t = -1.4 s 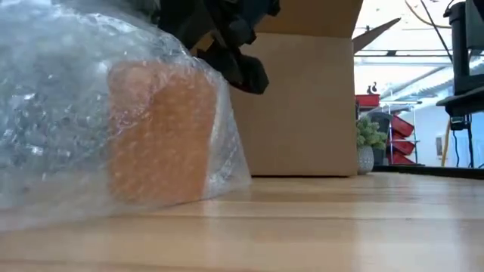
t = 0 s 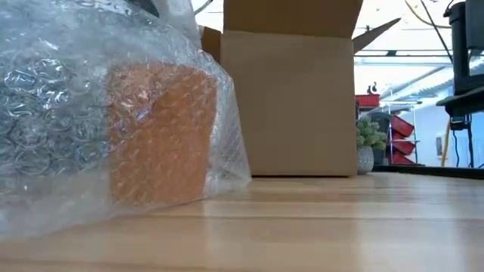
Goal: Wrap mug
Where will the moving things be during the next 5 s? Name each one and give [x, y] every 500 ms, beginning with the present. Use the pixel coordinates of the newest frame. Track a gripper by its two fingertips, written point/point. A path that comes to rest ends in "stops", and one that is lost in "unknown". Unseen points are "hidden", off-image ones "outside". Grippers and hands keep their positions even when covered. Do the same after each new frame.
clear bubble wrap sheet: [102, 113] [102, 112] [102, 110] [103, 108] [104, 105] [104, 103] [109, 109] [110, 109] stops
left gripper: [64, 113]/[87, 98] [63, 102]/[82, 89] [61, 91]/[77, 79] [66, 88]/[81, 77] [74, 90]/[89, 79] [82, 118]/[97, 104] [86, 140]/[103, 122] [88, 146]/[105, 128] [90, 149]/[106, 133] [92, 151]/[107, 136] [94, 151]/[109, 136]
right gripper: [76, 30]/[83, 34] [99, 35]/[107, 40] [123, 40]/[130, 47] [146, 52]/[154, 58] [169, 68]/[177, 73] [174, 72]/[181, 76] [177, 69]/[185, 70] [183, 72]/[187, 71] [189, 77]/[188, 74] [194, 80]/[189, 77] [196, 83]/[189, 79]

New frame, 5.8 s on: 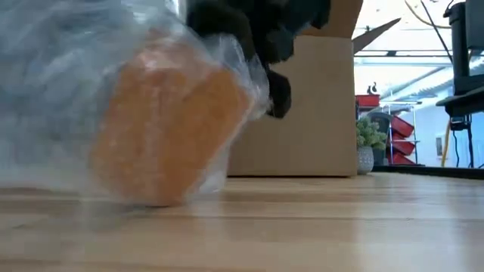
orange mug: [168, 125] [133, 136] [98, 146] [76, 137] [74, 136] [75, 136] [73, 132] [64, 130] [67, 128] [98, 113] [130, 113]
clear bubble wrap sheet: [110, 94] [106, 102] [102, 110] [78, 106] [72, 106] [75, 104] [79, 105] [79, 110] [80, 106] [105, 91] [150, 93]
left gripper: [68, 140]/[87, 125] outside outside outside outside outside outside outside outside outside [77, 178]/[92, 155]
right gripper: [200, 83]/[181, 68] [185, 104]/[168, 76] [170, 125]/[155, 83] [123, 121]/[114, 73] [102, 119]/[98, 70] [113, 114]/[104, 68] [134, 108]/[116, 68] [144, 106]/[121, 69] [143, 98]/[121, 66] [143, 65]/[126, 43] [158, 51]/[143, 37]

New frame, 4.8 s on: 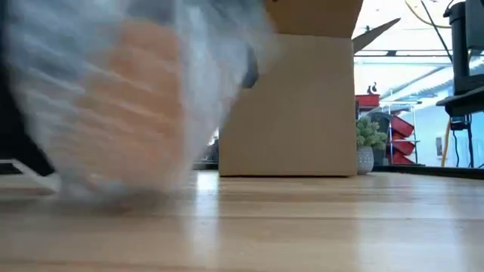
orange mug: [119, 106] [145, 124] [150, 127] [147, 126] [149, 126] [152, 127] [153, 127] [153, 128] [152, 129] [149, 129] [138, 132]
clear bubble wrap sheet: [132, 87] [175, 102] [192, 107] [183, 107] [171, 110] [174, 110] [187, 113] [194, 114] [196, 113] [193, 112] [187, 113]
left gripper: [68, 178]/[83, 155] [91, 178]/[106, 155] [95, 178]/[110, 159] [69, 184]/[97, 174] [71, 101]/[97, 89] [89, 54]/[116, 42] [114, 51]/[136, 42] [130, 60]/[147, 52] [135, 68]/[150, 60] [132, 68]/[147, 60] [117, 74]/[132, 67]
right gripper: [147, 49]/[132, 34] [174, 53]/[159, 42] [185, 49]/[170, 42] [182, 43]/[167, 35] [185, 15]/[166, 8] outside outside outside outside outside outside

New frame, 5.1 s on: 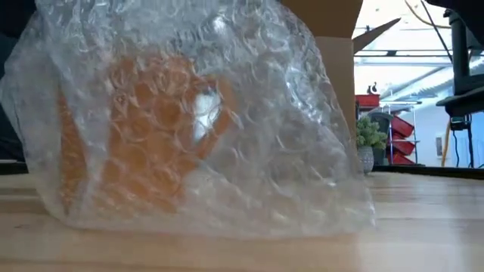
orange mug: [136, 132] [153, 128] [161, 128] [169, 127] stops
clear bubble wrap sheet: [185, 113] [204, 112] [213, 110] [221, 108] [223, 106] [223, 106] [223, 106] [224, 106] [223, 106] [216, 109] [212, 111]
left gripper: [113, 76]/[129, 68] [129, 64]/[144, 57] [135, 66]/[151, 58] [142, 68]/[157, 60] stops

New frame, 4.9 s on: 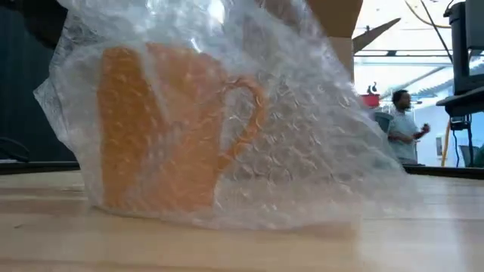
orange mug: [170, 127] [170, 127] [170, 127] [170, 127] [170, 127] [170, 127] [171, 127] [173, 127] [175, 128] [188, 125] [187, 124]
clear bubble wrap sheet: [212, 112] [215, 110] [219, 108] [219, 107] [219, 107] [219, 107] [218, 112] [217, 117] [216, 122] [227, 123] [224, 122]
left gripper: [146, 68]/[161, 60] [146, 68]/[161, 60] [146, 68]/[161, 60] [146, 68]/[161, 60] [146, 68]/[161, 60] [146, 68]/[161, 60] [145, 65]/[162, 57] [145, 61]/[162, 53] [144, 57]/[163, 49] [91, 47]/[121, 28] [77, 59]/[103, 36]
right gripper: outside outside outside outside outside outside outside outside [200, 64]/[216, 64] [210, 64]/[225, 64] [211, 64]/[226, 64]

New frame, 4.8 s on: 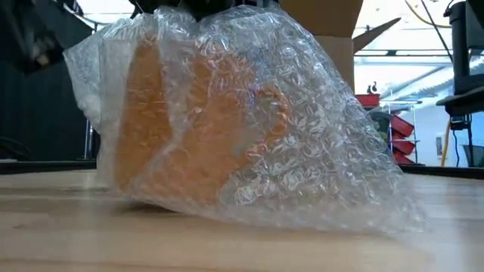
orange mug: [191, 125] [181, 123] [180, 123] [181, 124] [188, 123] [189, 123] [189, 123] [191, 123] [194, 122] [187, 121] [188, 122]
clear bubble wrap sheet: [228, 123] [218, 119] [209, 113] [206, 110] [213, 108] [210, 103] [217, 100] [220, 108] [219, 110] [212, 108] [204, 108]
left gripper: [57, 68]/[87, 38] [108, 46]/[127, 32] [124, 47]/[139, 39] [121, 53]/[136, 45] [125, 53]/[140, 45] [125, 53]/[140, 45] [127, 53]/[142, 45] [125, 53]/[143, 45] [87, 34]/[117, 19] outside outside
right gripper: [212, 64]/[227, 64] [209, 64]/[224, 64] [208, 60]/[223, 60] [208, 57]/[223, 57] [208, 34]/[227, 34] outside [212, 26]/[231, 26] [203, 48]/[219, 48] [200, 53]/[216, 53] [197, 49]/[212, 49] [200, 45]/[216, 45]

